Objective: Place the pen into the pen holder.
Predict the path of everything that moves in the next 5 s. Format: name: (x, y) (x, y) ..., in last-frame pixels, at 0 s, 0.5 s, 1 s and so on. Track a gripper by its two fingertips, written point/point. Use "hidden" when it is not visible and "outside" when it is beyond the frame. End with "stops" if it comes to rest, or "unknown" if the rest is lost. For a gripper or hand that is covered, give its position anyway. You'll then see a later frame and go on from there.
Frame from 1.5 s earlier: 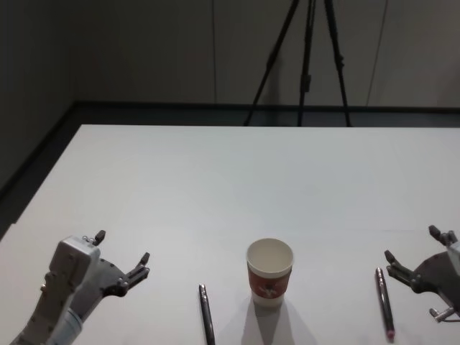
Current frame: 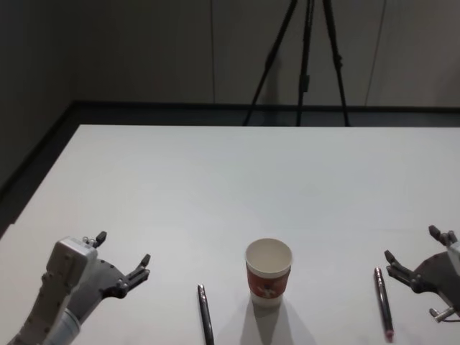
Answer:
left gripper: (104, 234)/(148, 256) (110, 240)/(153, 264) (116, 246)/(157, 272) (129, 252)/(169, 280) (143, 258)/(181, 288) (156, 265)/(193, 295) (163, 269)/(199, 298) (165, 275)/(201, 302) (170, 283)/(205, 307) (177, 287)/(213, 310) (181, 292)/(218, 315)

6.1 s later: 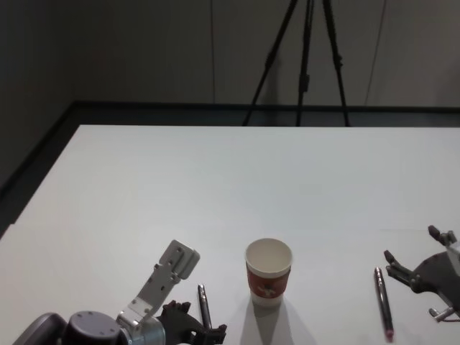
left gripper: (189, 305)/(225, 327) (190, 301)/(226, 324) (192, 304)/(228, 326) (197, 320)/(234, 339) (196, 319)/(234, 337) (196, 317)/(234, 334) (193, 319)/(232, 335) (190, 322)/(229, 337) (189, 324)/(229, 337) stops

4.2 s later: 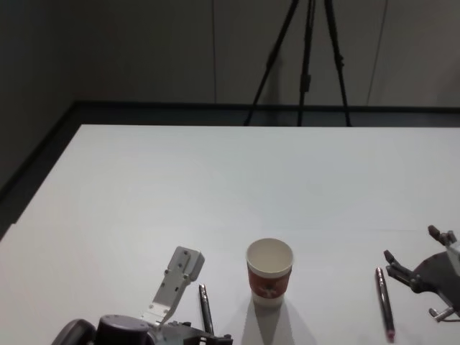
black pen with blue end: (207, 319) (207, 319) (207, 319) (207, 319) (207, 319) (211, 319) (215, 319) (213, 307) (210, 293) (204, 275) (194, 259)
left gripper: (189, 324)/(229, 337) (189, 325)/(229, 338) (189, 327)/(228, 340) (188, 328)/(228, 341) (192, 329)/(224, 339) (203, 332)/(215, 336) (205, 333)/(213, 336) (201, 323)/(209, 327) (196, 311)/(203, 315) (189, 295)/(196, 299) (178, 280)/(185, 285)

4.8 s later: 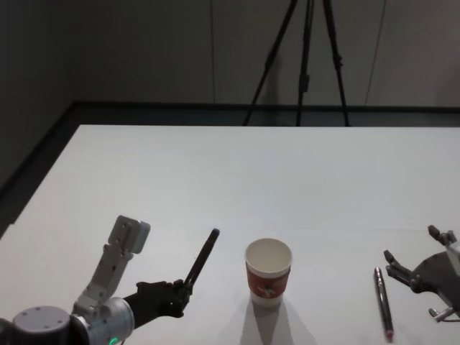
black pen with blue end: (199, 264) (187, 251) (174, 239) (178, 237) (194, 242) (217, 248) (245, 255) (267, 268) (287, 279) (306, 286) (318, 290)
left gripper: (183, 284)/(190, 289) (171, 273)/(178, 279) (158, 262)/(165, 269) (161, 261)/(168, 269) (174, 267)/(182, 276) (195, 273)/(203, 283) (220, 280)/(228, 291) (239, 293)/(247, 305) (258, 303)/(265, 316) (275, 311)/(282, 326) (285, 315)/(292, 330)

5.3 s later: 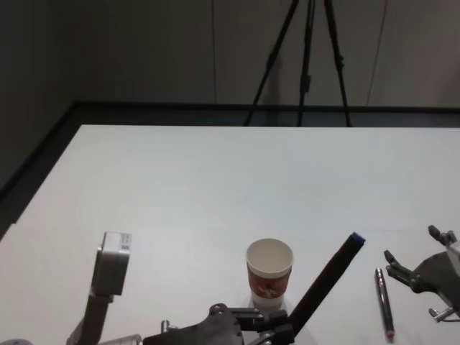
right gripper: (386, 252)/(431, 227) (386, 252)/(431, 227) (376, 252)/(420, 225) (372, 254)/(411, 227) (372, 256)/(406, 231) (372, 258)/(401, 235) (368, 263)/(390, 239) (362, 269)/(377, 242) (358, 279)/(364, 249) (364, 287)/(363, 257) (367, 296)/(361, 263)

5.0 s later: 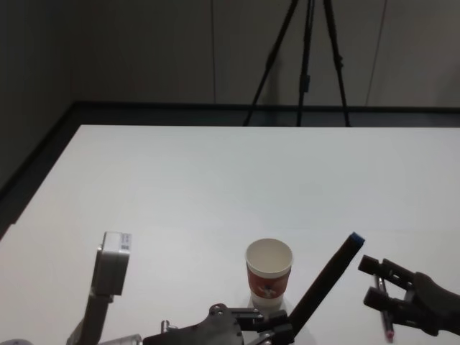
right gripper: (367, 296)/(361, 263) (361, 302)/(353, 267) (353, 306)/(341, 269) (343, 306)/(330, 268) (331, 307)/(320, 268) (325, 309)/(313, 268) (321, 310)/(310, 268) (321, 309)/(311, 268) (321, 308)/(312, 269) (318, 300)/(314, 275) (315, 293)/(316, 280)

